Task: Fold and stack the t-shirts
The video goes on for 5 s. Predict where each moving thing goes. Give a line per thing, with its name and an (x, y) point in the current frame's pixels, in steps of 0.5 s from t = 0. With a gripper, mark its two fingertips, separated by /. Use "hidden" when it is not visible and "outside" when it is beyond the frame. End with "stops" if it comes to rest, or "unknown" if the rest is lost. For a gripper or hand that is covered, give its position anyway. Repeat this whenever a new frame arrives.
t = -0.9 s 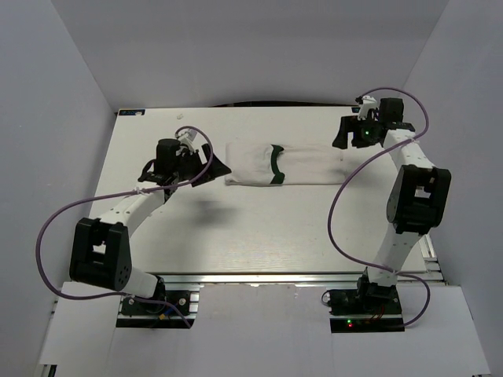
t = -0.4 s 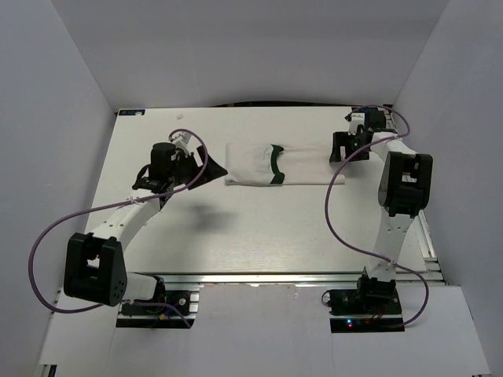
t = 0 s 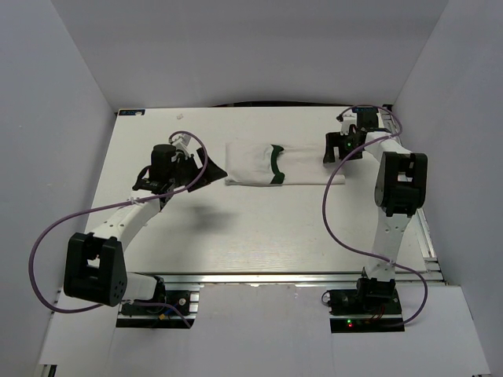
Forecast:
white t-shirt with green trim: (284, 164) (284, 164) (283, 164) (279, 162) (266, 160) (253, 159) (252, 161) (249, 163) stops
robot's left gripper: (211, 181)/(226, 174) (211, 184)/(226, 176) (211, 184)/(226, 176) (217, 180)/(231, 173) (221, 170)/(234, 164) (221, 174)/(233, 169) (203, 166)/(218, 161) (190, 184)/(205, 178) (184, 192)/(199, 185) (181, 193)/(197, 186) (211, 174)/(216, 172)
robot's right gripper: (324, 162)/(341, 160) (322, 162)/(335, 160) (323, 162)/(323, 162) (319, 143)/(319, 143) (281, 139)/(281, 139) (249, 145)/(249, 145) (241, 144)/(241, 144) (234, 150)/(234, 150) (213, 161)/(226, 155) (203, 161)/(215, 153) (268, 148)/(268, 148)

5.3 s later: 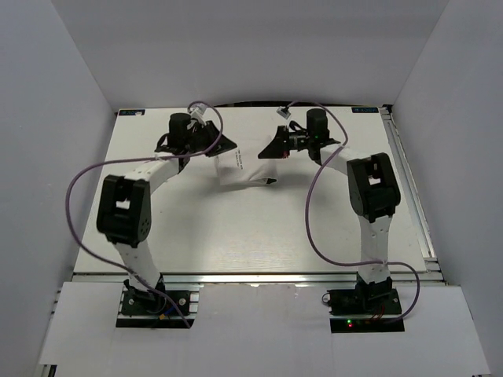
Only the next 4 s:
robot's left gripper: (235, 146)/(236, 145) (243, 150)/(244, 149) (236, 150)/(237, 150) (233, 140)/(234, 138) (234, 153)/(235, 150) (238, 180)/(239, 177) (236, 175)/(239, 170) (218, 136)/(230, 132) (200, 148)/(215, 149)
robot's right gripper: (258, 156)/(258, 156) (257, 163)/(257, 163) (262, 176)/(262, 176) (264, 162)/(264, 162) (258, 146)/(258, 146) (256, 148)/(256, 148) (258, 143)/(258, 143) (277, 118)/(280, 115) (305, 156)/(323, 142)

